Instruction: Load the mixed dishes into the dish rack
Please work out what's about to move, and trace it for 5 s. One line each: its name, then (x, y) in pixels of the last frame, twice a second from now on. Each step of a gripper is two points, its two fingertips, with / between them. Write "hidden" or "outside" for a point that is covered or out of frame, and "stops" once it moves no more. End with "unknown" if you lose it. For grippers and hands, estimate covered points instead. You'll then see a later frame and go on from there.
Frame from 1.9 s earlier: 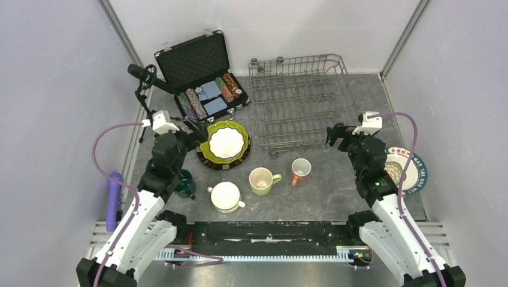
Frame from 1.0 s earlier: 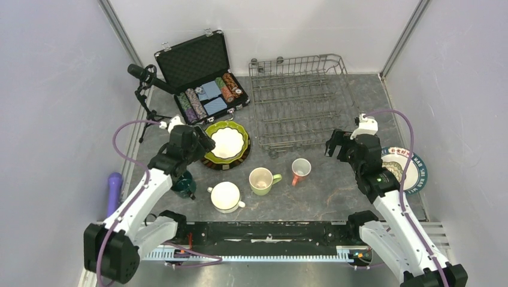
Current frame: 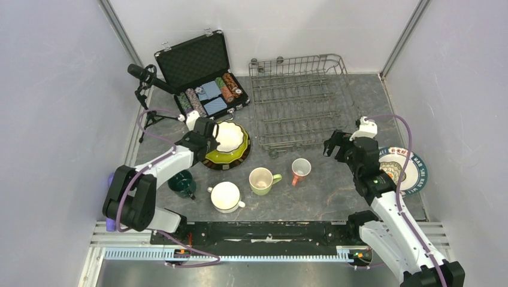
white scalloped bowl: (228, 137) (226, 126) (251, 127) (256, 125) (256, 125) (257, 125) (282, 117) hidden (315, 71) (314, 68) (311, 75)
robot's left gripper: (212, 143)/(212, 143) (213, 131)/(213, 131) (240, 128)/(240, 128) (245, 126)/(245, 126) (246, 126)/(246, 126) (246, 127)/(246, 127) (250, 117)/(256, 114) (244, 112)/(261, 106) (246, 123)/(262, 119) (249, 126)/(263, 124) (245, 131)/(262, 128)
robot's right gripper: (325, 142)/(347, 146) (300, 139)/(317, 135) (283, 136)/(291, 129) (271, 135)/(278, 128) (266, 131)/(273, 126) (267, 130)/(270, 128) (282, 121)/(289, 122) (305, 89)/(317, 89) (308, 79)/(317, 72) (308, 77)/(313, 68) (307, 84)/(311, 76)

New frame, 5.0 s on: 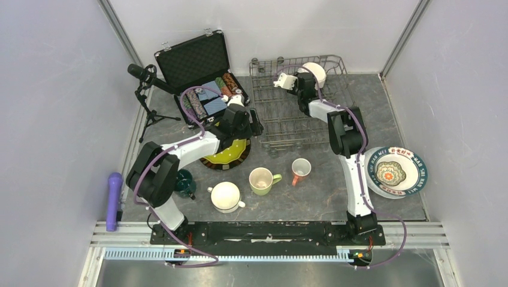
small flower-patterned dish: (390, 173) (390, 173) (390, 173) hidden (390, 173) (390, 173) (390, 173) (390, 173) (389, 162) (387, 120) (322, 109)
robot's left gripper: (245, 131)/(262, 128) (247, 131)/(264, 128) (246, 129)/(262, 126) (232, 137)/(249, 133) (230, 144)/(248, 140) (239, 153)/(256, 150) (234, 158)/(252, 157) (233, 159)/(252, 158) (234, 159)/(252, 159) (243, 150)/(260, 154) (268, 136)/(285, 140)
robot's right gripper: (307, 84)/(312, 76) (309, 83)/(319, 67) (304, 77)/(319, 62) (302, 80)/(324, 70) (319, 105)/(343, 103) (354, 132)/(378, 140) (389, 163)/(405, 179) (390, 180)/(398, 192) (399, 183)/(399, 183) (399, 131)/(399, 131) (334, 107)/(334, 107)

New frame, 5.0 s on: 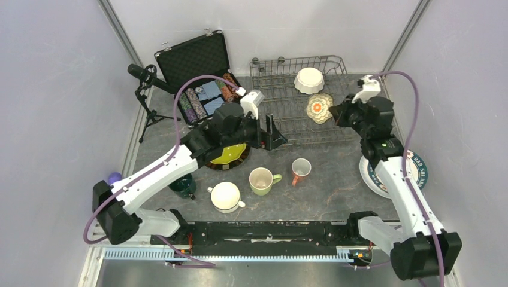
small flower-patterned dish: (320, 109) (310, 115) (301, 121) (296, 122) (288, 116) (288, 110) (291, 109) (293, 108) (306, 98) hidden (337, 125)
robot's left gripper: (269, 135)/(286, 139) (282, 121)/(300, 123) (286, 116)/(291, 116) (285, 115)/(285, 115) (275, 114)/(275, 114) (283, 109)/(283, 109) (286, 109)/(286, 109) (285, 109)/(286, 109) (266, 108)/(280, 103) (245, 117)/(263, 113) (231, 122)/(251, 119)
robot's right gripper: (332, 108)/(332, 108) (317, 114)/(317, 114) (309, 119)/(309, 119) (299, 123)/(311, 119) (294, 122)/(310, 118) (292, 120)/(302, 116) (295, 115)/(300, 114) (297, 114)/(299, 114) (312, 96)/(320, 98) (329, 110)/(339, 108) (336, 121)/(345, 117)

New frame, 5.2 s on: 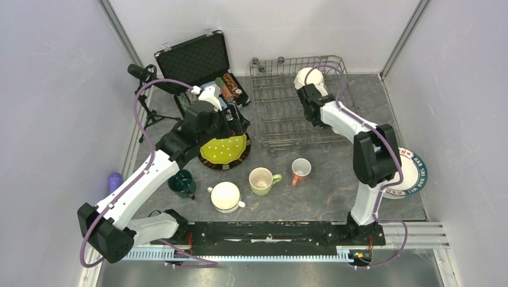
plate with teal lettered rim: (398, 170) (398, 170) (398, 170) (398, 170) (398, 170) (396, 169) (394, 167) (392, 163) (390, 160) stops
robot's left gripper: (228, 125)/(249, 122) (228, 131)/(248, 129) (228, 131)/(248, 130) (230, 139)/(250, 139) (232, 148)/(250, 149) (238, 154)/(255, 158) stops
robot's right gripper: (335, 124)/(344, 120) (326, 129)/(341, 123) (315, 128)/(336, 121) (347, 121)/(371, 126) (388, 156)/(405, 172) (388, 178)/(399, 196) (389, 176)/(398, 193) (389, 173)/(397, 190) (386, 167)/(395, 188) (383, 165)/(390, 184) (386, 163)/(389, 183)

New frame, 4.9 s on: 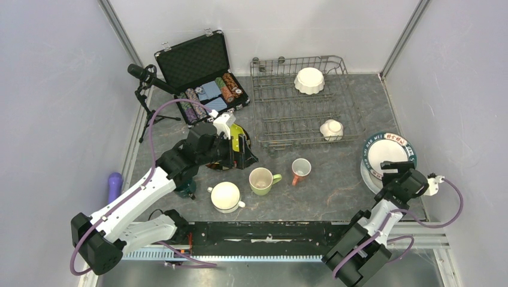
plate with teal lettered rim: (390, 157) (391, 157) (392, 158) (382, 138) (364, 105) (337, 88) hidden hidden hidden hidden (325, 92)
robot's right gripper: (385, 163)/(389, 183) (383, 182)/(383, 184) (392, 180)/(392, 180) (417, 156)/(417, 156) (398, 116)/(398, 116) (355, 91)/(355, 91) (348, 89)/(348, 89) (338, 88)/(338, 88) (332, 89)/(337, 89) (322, 90)/(344, 88) (342, 95)/(369, 98)

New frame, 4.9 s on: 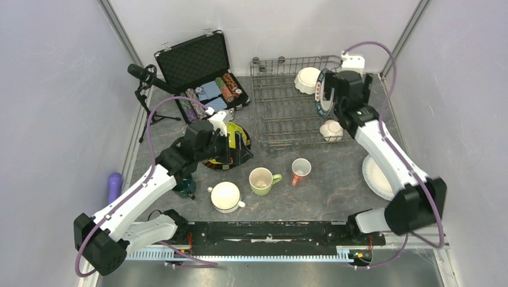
plain white plate: (391, 175) (391, 175) (391, 175) (391, 175) (391, 175) (391, 173) (392, 170) (393, 165) (403, 173) (399, 166) (409, 137)
robot's left gripper: (234, 151)/(252, 155) (233, 151)/(251, 154) (230, 154)/(249, 156) (234, 159)/(252, 162) (237, 163)/(255, 167) stops
robot's right gripper: (335, 88)/(361, 89) (360, 126)/(385, 137) (368, 164)/(386, 182) (386, 175)/(398, 198) (383, 179)/(389, 203) (375, 178)/(378, 201) (378, 176)/(376, 187) (381, 181)/(381, 181) (405, 183)/(405, 183) (412, 168)/(412, 168) (430, 134)/(430, 134)

